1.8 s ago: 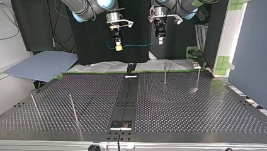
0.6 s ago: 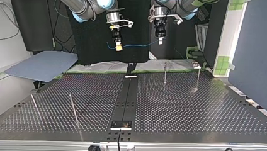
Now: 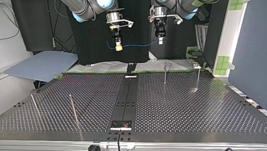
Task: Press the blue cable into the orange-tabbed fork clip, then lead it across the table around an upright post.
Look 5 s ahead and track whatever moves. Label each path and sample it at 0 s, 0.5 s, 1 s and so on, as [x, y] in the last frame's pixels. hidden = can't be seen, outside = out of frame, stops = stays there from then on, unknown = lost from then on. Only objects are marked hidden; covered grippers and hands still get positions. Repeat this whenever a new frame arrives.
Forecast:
blue cable: [149, 45] [149, 45] [149, 43] [150, 42] [150, 40] [150, 37] [152, 39] [153, 42] [154, 44] [155, 47] [155, 50]
robot's left gripper: [161, 44] [161, 44] [161, 44] [161, 44] [160, 39] [160, 36] [159, 40] [164, 43] [168, 46] [172, 49] [172, 52]
robot's right gripper: [119, 48] [119, 48] [119, 48] [122, 43] [123, 43] [123, 43] [124, 41] [126, 44] [126, 44] [126, 52] [127, 57]

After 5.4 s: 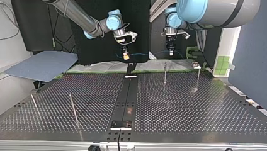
blue cable: [155, 53] [155, 59] [155, 60] [156, 60] [156, 60] [157, 60] [157, 59] [158, 59] [157, 61] [156, 62] [153, 64]
robot's left gripper: [172, 55] [171, 63] [174, 64] [174, 64] [175, 64] [176, 67] [176, 64] [175, 63] [176, 65] [176, 69] [176, 71]
robot's right gripper: [127, 57] [126, 60] [127, 62] [129, 61] [129, 61] [130, 63] [131, 62] [132, 61] [131, 61] [129, 63] [122, 66]

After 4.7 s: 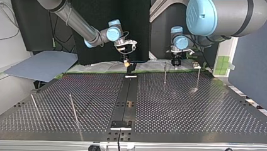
blue cable: [156, 62] [151, 66] stops
robot's left gripper: [176, 69] [176, 74] [178, 77] [176, 75] [177, 73] [173, 65] [173, 63] [172, 59] [169, 58] [167, 58] [167, 59]
robot's right gripper: [127, 63] [119, 67] [117, 70] stops

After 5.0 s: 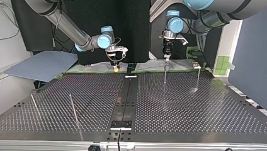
robot's left gripper: [167, 59] [170, 57] [170, 57] [166, 57] [160, 62] [159, 67] [156, 69] [157, 72] stops

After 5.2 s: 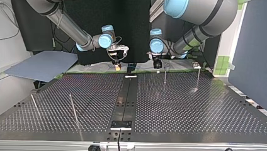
blue cable: [151, 68] [151, 68] [150, 69] [148, 73] [145, 75] [141, 80] [139, 88] [133, 96] [125, 99] [116, 103] [107, 106]
robot's left gripper: [158, 72] [158, 71] [156, 73] [152, 77] [149, 79] [148, 83] [148, 90] [141, 98] [132, 105] [123, 109] [113, 114]
robot's right gripper: [119, 67] [118, 67] [117, 68] [114, 73] [111, 80] [106, 87] [99, 92] [89, 97] [80, 99] [67, 101] [54, 102]

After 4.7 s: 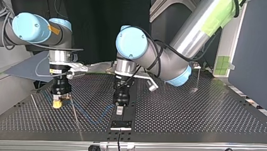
blue cable: [112, 106] [103, 107] [94, 107] [90, 106] [90, 105] [95, 105] [99, 104] [104, 100] [107, 97] [109, 96] [111, 96]
robot's left gripper: [119, 114] [107, 111] [95, 114] [88, 112] [84, 113] [85, 115] [89, 113] [93, 107] [96, 104] [98, 103] [103, 102]
robot's right gripper: [60, 103] [49, 103] [37, 105] [29, 106] [27, 105] [28, 103] [30, 105] [32, 103] [43, 97] [48, 93] [55, 85]

